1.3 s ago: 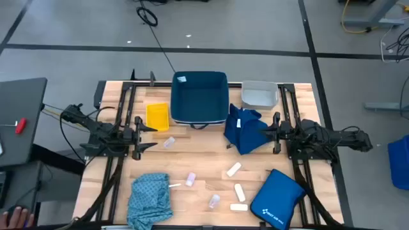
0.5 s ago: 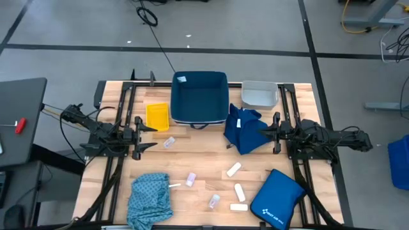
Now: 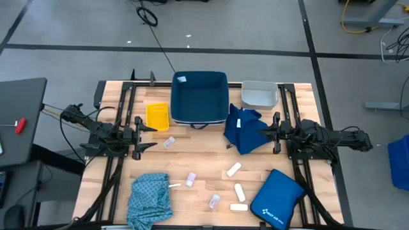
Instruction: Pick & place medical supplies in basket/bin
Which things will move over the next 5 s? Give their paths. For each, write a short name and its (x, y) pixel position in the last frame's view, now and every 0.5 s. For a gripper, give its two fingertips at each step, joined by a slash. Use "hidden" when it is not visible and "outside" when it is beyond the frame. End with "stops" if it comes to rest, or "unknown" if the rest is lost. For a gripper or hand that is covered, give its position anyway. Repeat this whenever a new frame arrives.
robot's left gripper: (158, 131)/(157, 143) (158, 131)/(157, 143) (158, 131)/(157, 143) (157, 130)/(157, 142) (157, 128)/(156, 139) (157, 130)/(157, 142) (158, 129)/(158, 140) (156, 123)/(158, 134) stops
robot's right gripper: (256, 131)/(256, 131) (256, 131)/(256, 131) (256, 131)/(256, 131) (256, 131)/(256, 131) (256, 129)/(256, 129) (257, 129)/(257, 129) (256, 128)/(256, 128) (253, 127)/(254, 123) (247, 143)/(247, 134) (232, 156)/(232, 146) (232, 165)/(230, 155)

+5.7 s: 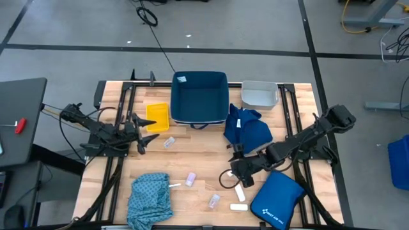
small clear pill bottle: (169, 142) (169, 142) hidden hidden hidden hidden hidden (190, 156) (187, 156) (185, 151) (186, 149)
robot's left gripper: (156, 122)/(159, 134) (163, 126)/(166, 137) (168, 138)/(173, 148) (167, 140)/(172, 150) (167, 142)/(171, 150) (168, 144)/(170, 149) (171, 148)/(173, 154) (186, 151)/(186, 158) (186, 150)/(185, 157) (186, 148)/(185, 155) (187, 146)/(186, 152)
robot's right gripper: (231, 172)/(229, 161) (232, 170)/(230, 160) (234, 170)/(232, 159) (234, 170)/(232, 159) (233, 170)/(231, 160) (232, 170)/(231, 160) (231, 171)/(230, 160) (229, 171)/(228, 160) (216, 176)/(214, 164) (218, 164)/(216, 151) (248, 148)/(246, 137)

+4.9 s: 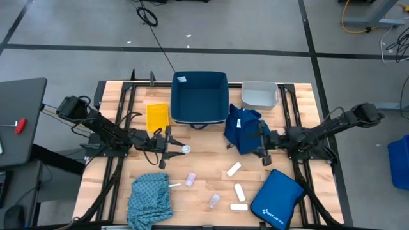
small clear pill bottle: (186, 149) (186, 145) (185, 140) (181, 137) (178, 134) (178, 133) (167, 122) (160, 117) (156, 115) (158, 116) (160, 115)
robot's left gripper: (186, 146)/(185, 153) (187, 144)/(186, 150) (183, 138)/(183, 144) (177, 134)/(177, 141) (177, 131)/(177, 138) (177, 131)/(177, 138) (166, 120)/(169, 125) (157, 113)/(160, 117) (154, 117)/(158, 120) (153, 115)/(163, 122) (161, 117)/(167, 125)

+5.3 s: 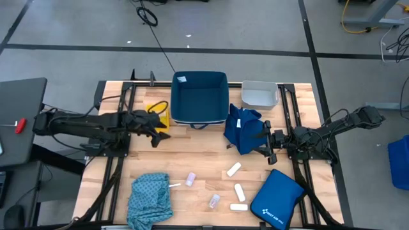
pale purple pill bottle: (190, 180) (190, 180) (190, 180) hidden hidden hidden (203, 181) (196, 164) (186, 136) (167, 119) (161, 113)
robot's left gripper: (167, 128)/(171, 137) (176, 149)/(178, 159) (182, 165)/(187, 177) (187, 170)/(193, 181) (185, 172)/(192, 184) (187, 174)/(189, 180) (197, 177)/(197, 184) (206, 171)/(205, 177) (189, 135)/(192, 141) (162, 115)/(168, 119) (158, 109)/(163, 113)

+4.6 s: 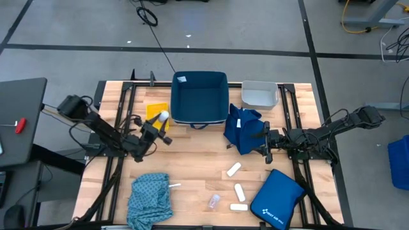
small clear pill bottle: (160, 117) (160, 117) (160, 117) (160, 117) hidden hidden (154, 111) stops
robot's left gripper: (161, 114)/(167, 117) (159, 110)/(164, 113) (159, 111)/(164, 114) (161, 114)/(165, 116) (159, 113)/(169, 118) (164, 111)/(172, 116) (168, 111)/(176, 118) (179, 130)/(183, 142) (193, 155)/(194, 167) (208, 183)/(208, 194) (213, 197)/(216, 207)

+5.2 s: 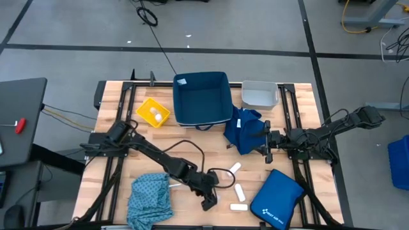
small clear pill bottle: (214, 201) hidden hidden hidden hidden (222, 197) (236, 198) (229, 178) (209, 146) (187, 127) (169, 111)
robot's left gripper: (212, 193)/(217, 203) (211, 191)/(216, 201) (213, 195)/(218, 204) (210, 194)/(212, 199) (208, 192)/(209, 198) (224, 193)/(223, 201) (240, 199)/(237, 208) (228, 170)/(228, 179) (211, 144)/(213, 151) (180, 118)/(185, 122) (165, 109)/(170, 111)

